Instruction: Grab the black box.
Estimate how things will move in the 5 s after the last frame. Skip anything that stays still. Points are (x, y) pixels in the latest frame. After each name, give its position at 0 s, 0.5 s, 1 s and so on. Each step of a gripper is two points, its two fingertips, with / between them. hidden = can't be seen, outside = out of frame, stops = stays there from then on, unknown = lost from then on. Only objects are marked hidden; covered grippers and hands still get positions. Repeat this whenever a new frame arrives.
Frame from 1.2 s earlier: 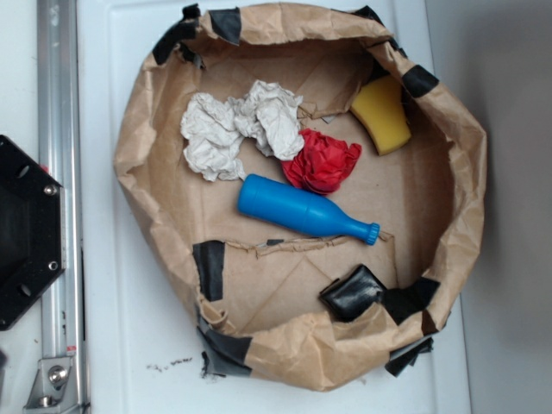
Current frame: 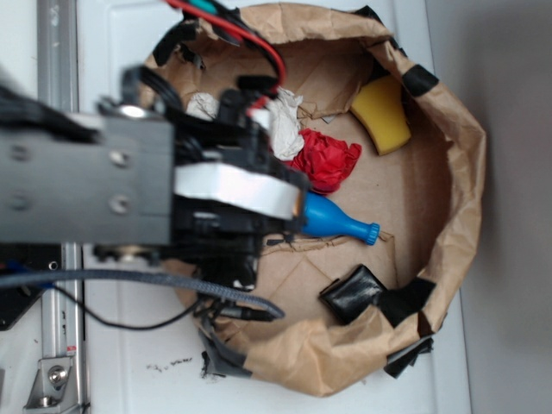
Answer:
black robot gripper: (256, 129)/(241, 263) (304, 94)/(271, 206) (344, 75)/(302, 175) (354, 141)/(296, 237) (359, 210)/(285, 299) (368, 218)/(294, 300) (373, 221)/(298, 300) (380, 241)/(309, 313) (386, 266)/(325, 323) (379, 258)/(326, 306) (366, 235)/(317, 281)

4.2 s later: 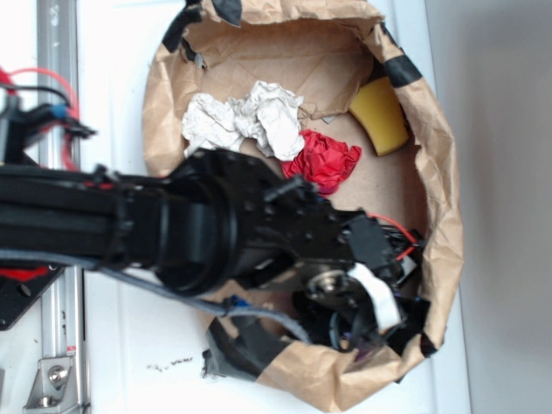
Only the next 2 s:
black robot gripper: (386, 273)/(332, 321) (374, 249)/(322, 296) (361, 225)/(313, 271) (347, 208)/(302, 258) (332, 197)/(292, 254)

